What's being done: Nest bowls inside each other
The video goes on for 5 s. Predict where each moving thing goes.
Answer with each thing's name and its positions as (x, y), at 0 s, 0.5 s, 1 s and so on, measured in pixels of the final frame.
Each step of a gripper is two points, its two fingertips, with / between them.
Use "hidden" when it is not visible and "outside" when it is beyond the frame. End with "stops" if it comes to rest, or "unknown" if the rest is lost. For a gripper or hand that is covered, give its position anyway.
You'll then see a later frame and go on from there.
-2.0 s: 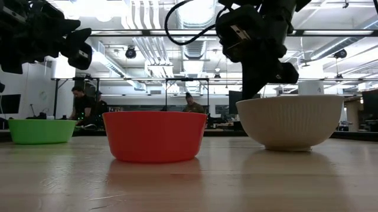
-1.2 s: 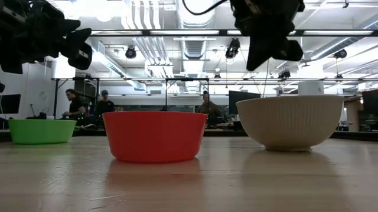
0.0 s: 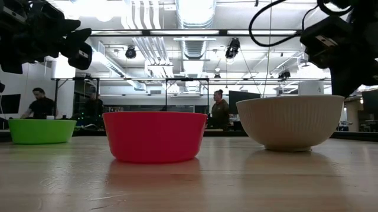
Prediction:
white ribbed bowl: (290, 121) (282, 121) (262, 120) (248, 120) (236, 121) (218, 119) (207, 120) stops
red bowl: (155, 136) (155, 136) (155, 136) (155, 136) (154, 136) (152, 136) (142, 137) (140, 137) stops
robot's right gripper: (336, 101)/(336, 101) (326, 115)/(326, 115) (309, 113)/(309, 113) (293, 107)/(293, 107) (282, 122)/(282, 122) (263, 114)/(263, 114) (252, 112)/(252, 112) (249, 101)/(249, 101) (258, 60)/(258, 60) (270, 14)/(270, 14) outside

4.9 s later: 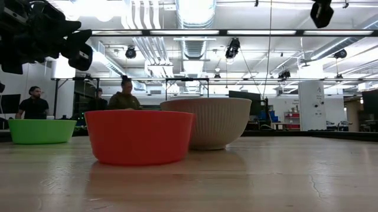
robot's left gripper: (86, 30)/(75, 23) (86, 30)/(76, 23) (86, 31)/(76, 24) (86, 31)/(76, 24) (86, 31)/(76, 24) (86, 31)/(76, 24) (86, 31)/(76, 24) (86, 31)/(76, 24) (86, 31)/(76, 24) (95, 29)/(88, 21) (95, 34)/(91, 26)
robot's right gripper: outside outside outside outside (312, 8)/(312, 8) (308, 22)/(308, 22) stops

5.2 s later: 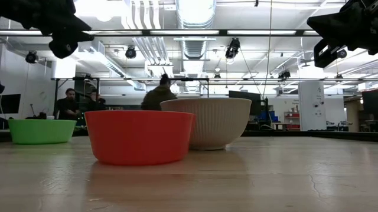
green bowl: (43, 131) (43, 131) (43, 131) (43, 131) (43, 131) (43, 131) (43, 131) (43, 131) (45, 131) (48, 130) (71, 122)
robot's left gripper: (94, 36)/(91, 28) (72, 59)/(73, 50) (50, 57)/(51, 49) (53, 76)/(57, 69) (65, 96)/(70, 90) (73, 108)/(79, 103) (79, 118)/(86, 113) (77, 127)/(85, 123) (79, 127)/(84, 124) (81, 125)/(83, 124) (97, 104)/(99, 103)

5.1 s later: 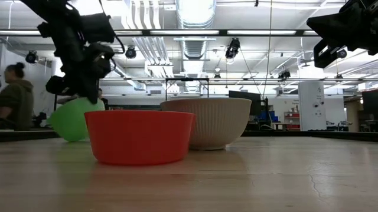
white ribbed bowl: (206, 122) (206, 122) (206, 122) (206, 122) (206, 122) (206, 122) (206, 122) (205, 122) (204, 121) (203, 121) (200, 118)
green bowl: (76, 120) (99, 95) (109, 77) (120, 58) (142, 45) (166, 45) (181, 59) (191, 75) (195, 81) (196, 86) (196, 96)
robot's left gripper: (101, 97)/(102, 96) (112, 70)/(113, 69) (121, 42)/(121, 41) (119, 26)/(119, 25) (132, 1)/outside (158, 0)/outside (184, 14)/(183, 13) (192, 34)/(192, 33) (200, 43)/(200, 42) (201, 45)/(201, 44) (205, 57)/(205, 56)

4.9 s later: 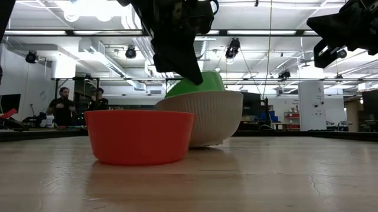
robot's left gripper: (203, 59)/(203, 58) (206, 57)/(208, 52) (206, 53)/(207, 45) (190, 29)/(192, 20) (150, 16)/(149, 6) outside outside outside outside outside outside

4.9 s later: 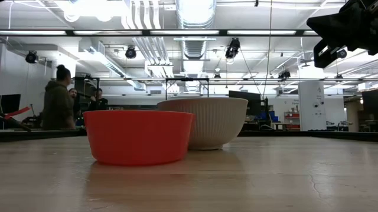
green bowl: hidden hidden hidden hidden hidden hidden hidden (40, 10) (94, 18) (150, 40) (180, 58)
robot's left gripper: outside outside outside outside outside outside outside (66, 15)/(66, 15) (111, 25)/(111, 24) (155, 47)/(155, 47) (181, 62)/(182, 61)

